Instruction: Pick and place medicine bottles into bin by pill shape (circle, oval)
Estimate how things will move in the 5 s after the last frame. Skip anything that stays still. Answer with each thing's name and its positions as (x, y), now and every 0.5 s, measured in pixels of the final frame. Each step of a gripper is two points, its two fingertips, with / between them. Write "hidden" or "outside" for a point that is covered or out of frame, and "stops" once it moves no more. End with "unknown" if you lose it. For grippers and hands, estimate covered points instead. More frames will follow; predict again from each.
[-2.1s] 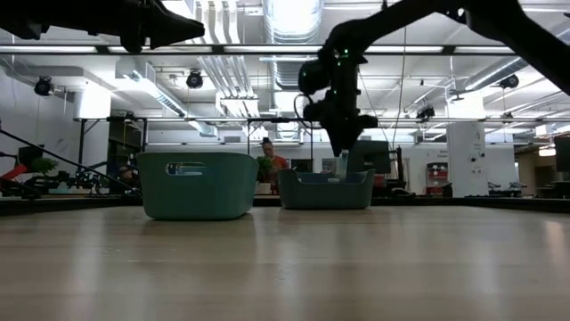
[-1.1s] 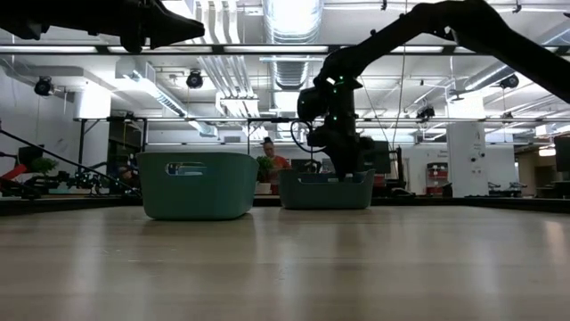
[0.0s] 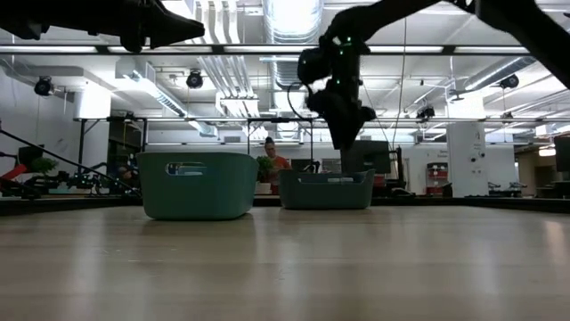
robot's left gripper: (202, 26)/(203, 29) (202, 25)/(203, 27) (202, 23)/(202, 18) (203, 15)/outside (208, 34)/(207, 14) (213, 26)/(213, 3) (156, 10)/outside outside outside outside outside
robot's right gripper: (337, 149)/(345, 150) (338, 121)/(345, 126) (342, 91)/(344, 102) (338, 87)/(336, 98) (340, 72)/(334, 81) (369, 36)/(359, 46) (394, 8)/(382, 19) stops

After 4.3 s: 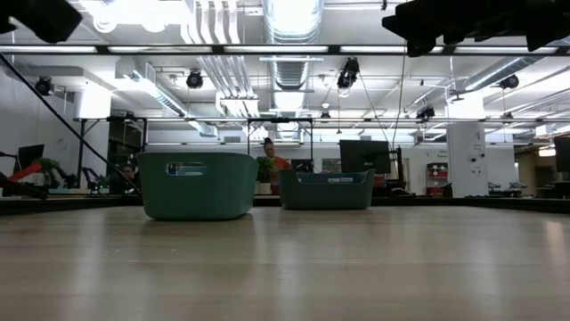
bottle of pink pills: hidden hidden hidden hidden hidden (89, 70) (162, 93) (197, 123) (225, 147) hidden hidden
robot's left gripper: outside outside outside outside outside (92, 57)/(103, 48) (166, 84)/(174, 78) (206, 109)/(210, 106) (225, 135)/(228, 134) (221, 147)/(225, 147) (220, 165)/(223, 167)

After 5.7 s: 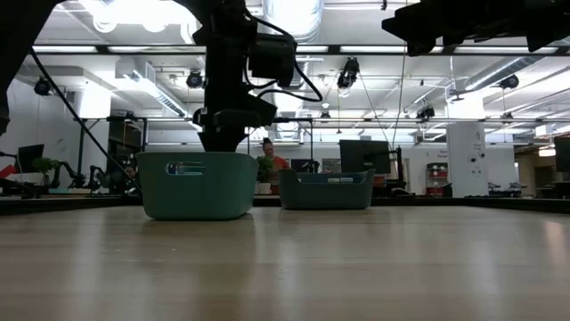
robot's left gripper: (217, 172)/(221, 174) (217, 172)/(222, 175) (223, 160)/(228, 163) (237, 103)/(241, 101) (251, 10)/outside (261, 2)/outside (258, 3)/outside (257, 3)/(250, 1) outside outside outside
robot's right gripper: (395, 13)/(383, 22) (395, 15)/(384, 24) (395, 15)/(383, 24) (393, 27)/(384, 43) outside/(398, 19) outside (471, 10)/(462, 45) outside outside outside outside

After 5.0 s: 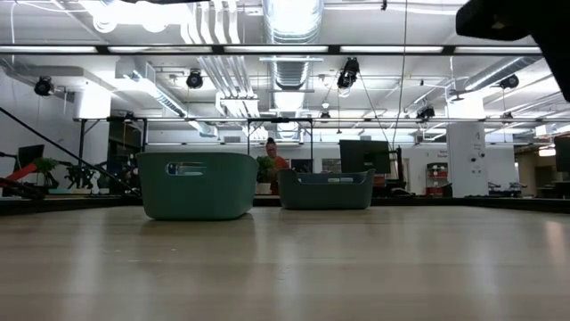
bottle of yellow pills: hidden hidden hidden hidden hidden (435, 130) (334, 116) (312, 129) (313, 160) (313, 174) (314, 184)
robot's right gripper: outside outside outside outside outside (430, 104)/(417, 110) (334, 99)/(336, 102) (314, 119)/(316, 121) (314, 150)/(317, 151) (315, 165)/(318, 165) (315, 175)/(318, 175)

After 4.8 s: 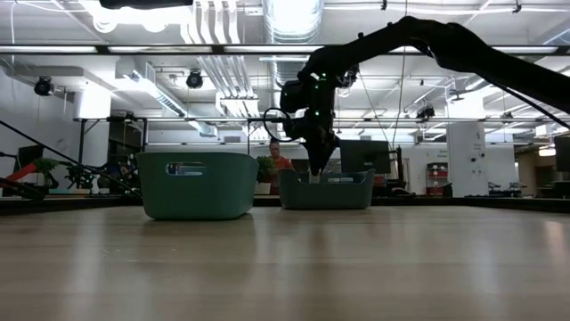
robot's left gripper: outside outside outside outside outside outside (191, 0)/outside outside outside outside outside
robot's right gripper: (315, 174)/(318, 174) (316, 175)/(318, 175) (316, 177)/(318, 177) (317, 183)/(320, 183) (313, 180)/(318, 179) (308, 153)/(313, 154) (289, 105)/(292, 107) (294, 49)/(293, 57) (364, 63)/(356, 71) (404, 44)/(392, 51) (429, 8)/(414, 15)

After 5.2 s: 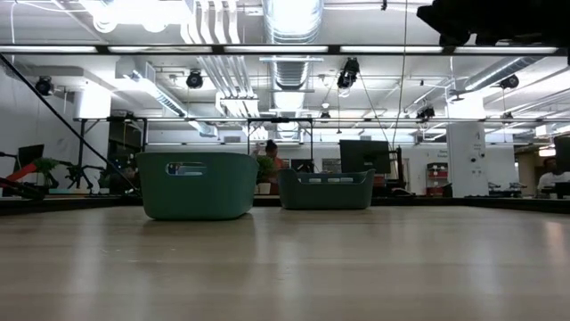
robot's left gripper: outside outside outside outside/(19, 20) outside/(15, 59) outside outside outside outside outside (92, 46)/(100, 29)
robot's right gripper: (432, 3)/(419, 10) (427, 10)/(416, 17) (426, 9)/(415, 15) (426, 9)/(415, 16) (424, 11)/(414, 18) (424, 11)/(414, 18) (424, 11)/(414, 18) (423, 13)/(413, 19) (423, 13)/(413, 19) (423, 14)/(413, 19) (419, 17)/(411, 22)

